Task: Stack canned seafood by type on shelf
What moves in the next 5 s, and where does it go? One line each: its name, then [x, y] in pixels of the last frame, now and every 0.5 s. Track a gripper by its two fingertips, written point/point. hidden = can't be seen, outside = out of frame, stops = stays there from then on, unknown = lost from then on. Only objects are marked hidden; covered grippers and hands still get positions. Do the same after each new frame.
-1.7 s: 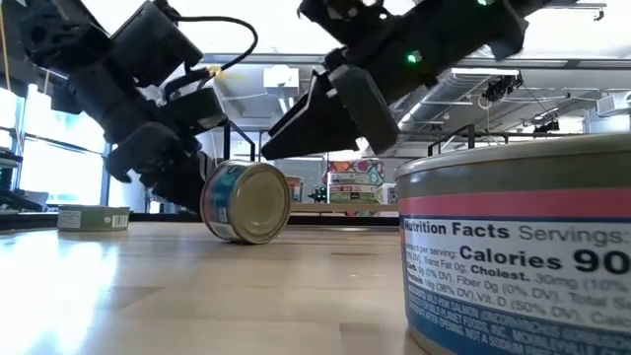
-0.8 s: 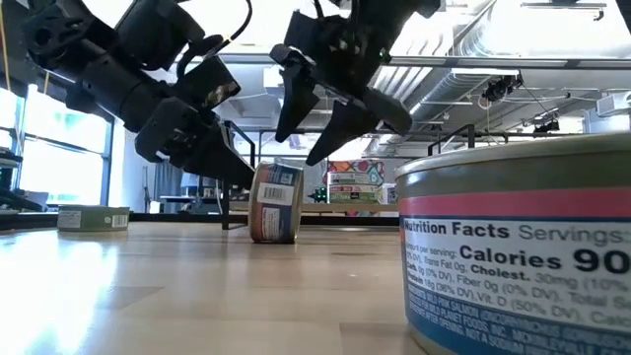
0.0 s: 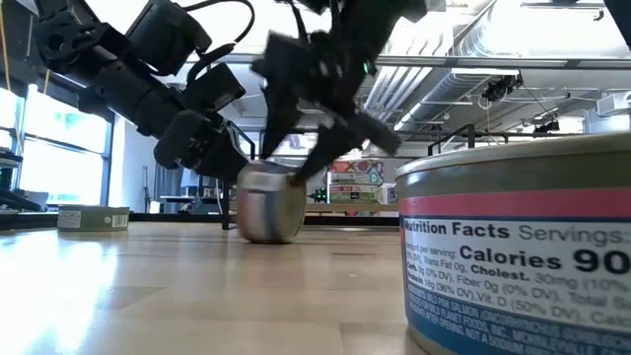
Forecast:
blue and pink salmon can: [271, 203] [242, 202] [219, 201] [201, 201] [184, 200] [204, 182] [251, 151] [281, 143] [284, 162] stops
robot's left gripper: [265, 184]/[265, 184] [256, 179]/[256, 179] [186, 198]/[186, 198] [209, 192]/[209, 192] [209, 194]/[209, 194] [164, 181]/[164, 181] [148, 171]/[148, 171] [158, 158]/[158, 158] stops
robot's right gripper: [296, 184]/[267, 160] [274, 158]/[255, 145] [248, 180]/[226, 166] [230, 184]/[226, 182] [197, 172]/[195, 168] [177, 181]/[177, 177] [251, 103]/[253, 92] [280, 142]/[283, 130] [281, 162]/[284, 149] [279, 165]/[283, 151] [278, 166]/[283, 149]

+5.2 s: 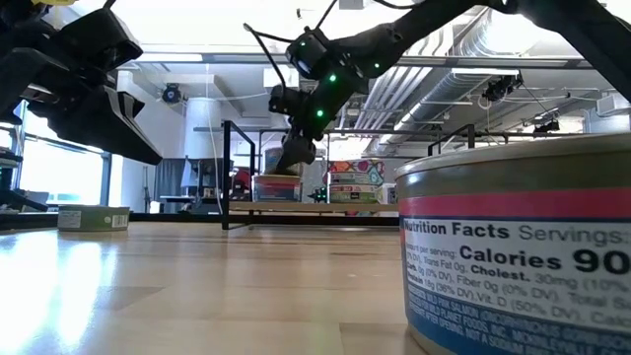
robot's left gripper: [157, 159]/[157, 159] [157, 159]/[157, 159] [147, 169]/[147, 169] [133, 174]/[133, 174] [155, 154]/[155, 154] [134, 190]/[134, 190] [116, 189]/[116, 189] [133, 180]/[133, 180] [147, 173]/[147, 173] stops
robot's right gripper: [279, 166]/[284, 151] [278, 159]/[286, 147] [261, 113]/[269, 108] [307, 152]/[304, 155] [407, 92]/[399, 118] [469, 130]/[474, 144] [557, 162]/[568, 161] [574, 179]/[613, 171] [529, 194]/[557, 187] [546, 213]/[549, 211] [529, 217]/[529, 217]

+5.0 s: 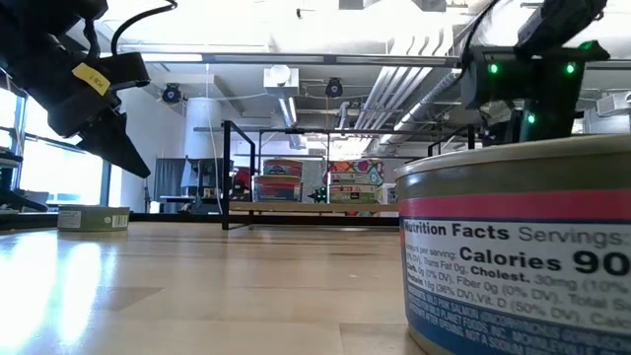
green albacore tuna can: hidden hidden [375, 227] [299, 228] [299, 228] [299, 228] [292, 228] [285, 228] [284, 229] [288, 229] [279, 229]
robot's left gripper: [147, 173]/[147, 173] [146, 173]/[146, 173] [160, 163]/[160, 163] [166, 166]/[166, 166] [167, 177]/[167, 177] [173, 177]/[173, 177] [182, 175]/[182, 175] [234, 223]/[234, 223] [243, 235]/[243, 235] [213, 241]/[213, 241] [219, 225]/[219, 225]
robot's right gripper: [529, 217]/[529, 217] [490, 226]/[490, 226] [400, 235]/[400, 235] [296, 166]/[296, 166] [342, 88]/[342, 89] [495, 154]/[504, 150] [398, 203]/[404, 202] [318, 244]/[326, 230] [286, 247]/[306, 236] [305, 252]/[328, 242] [310, 257]/[327, 254]

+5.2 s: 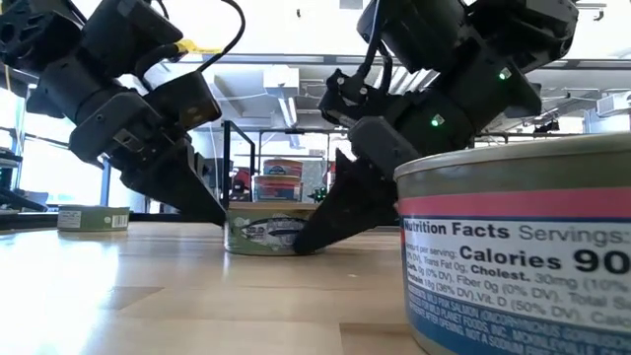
green albacore tuna can: [275, 229] [263, 221] [259, 222] [260, 228] [265, 228] [268, 227] [274, 222] [281, 214] [280, 214] [283, 207] [334, 163]
robot's left gripper: [222, 221]/[222, 221] [220, 226]/[220, 226] [221, 226]/[221, 226] [211, 221]/[211, 221] [242, 207]/[242, 207] [262, 201]/[262, 201] [264, 230]/[264, 230] [265, 233]/[265, 233] [265, 233]/[265, 233] [266, 231]/[266, 231] [249, 194]/[249, 194]
robot's right gripper: [296, 247]/[313, 239] [272, 224]/[293, 228] [270, 216]/[291, 216] [311, 247]/[325, 237] [293, 215]/[304, 202] [291, 210]/[291, 188] [293, 212]/[285, 183] [289, 210]/[282, 179] [292, 234]/[278, 198] [272, 221]/[269, 198] [333, 138]/[333, 124]

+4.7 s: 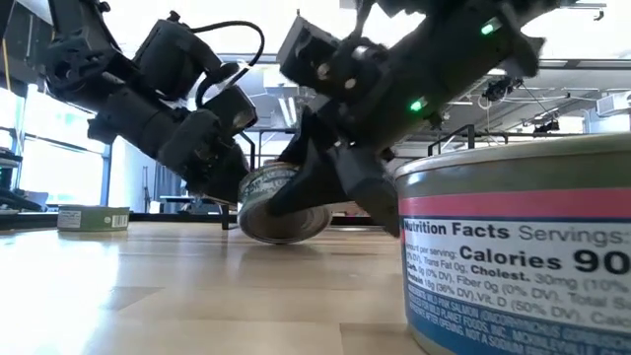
green albacore tuna can: [284, 203] [368, 137] [410, 149] [418, 164] [419, 168] [419, 170] [420, 175] stops
robot's left gripper: [266, 225]/[266, 225] [237, 174]/[237, 174] [230, 176]/[230, 176] [230, 176]/[230, 176] [230, 175]/[230, 175] [229, 177]/[229, 177] [228, 178]/[228, 178] [228, 178]/[228, 178] [227, 176]/[227, 176] [233, 169]/[233, 169] [199, 137]/[199, 137]
robot's right gripper: [274, 208]/[272, 190] [361, 112]/[363, 101] [396, 154]/[396, 145] [405, 165]/[406, 157] [404, 170]/[405, 162] [404, 175]/[406, 165] [403, 180]/[406, 165] [393, 177]/[402, 164] [332, 178]/[344, 175] [339, 122]/[353, 137] [370, 80]/[379, 113]

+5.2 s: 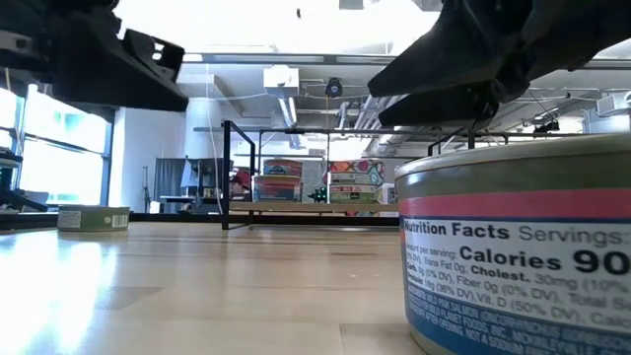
blue and pink salmon can: [564, 256] [564, 256] [564, 256] [527, 253] [433, 244] [332, 227] [256, 225] [240, 225] stops
robot's left gripper: [182, 103]/[182, 103] [125, 38]/[125, 38] [106, 50]/[106, 50] [126, 59]/[126, 59] [138, 64]/[138, 64] [150, 84]/[150, 84] [202, 94]/[202, 94] [241, 154]/[241, 154] [253, 200]/[253, 200] [251, 185]/[251, 185] [250, 191]/[250, 191]
robot's right gripper: [370, 91]/[379, 120] [371, 128]/[378, 149] outside/[453, 30] outside/[614, 44] [422, 208]/[421, 209] [319, 208]/[319, 208] [243, 203]/[243, 203] [224, 79]/[224, 79] [251, 119]/[251, 119] stops

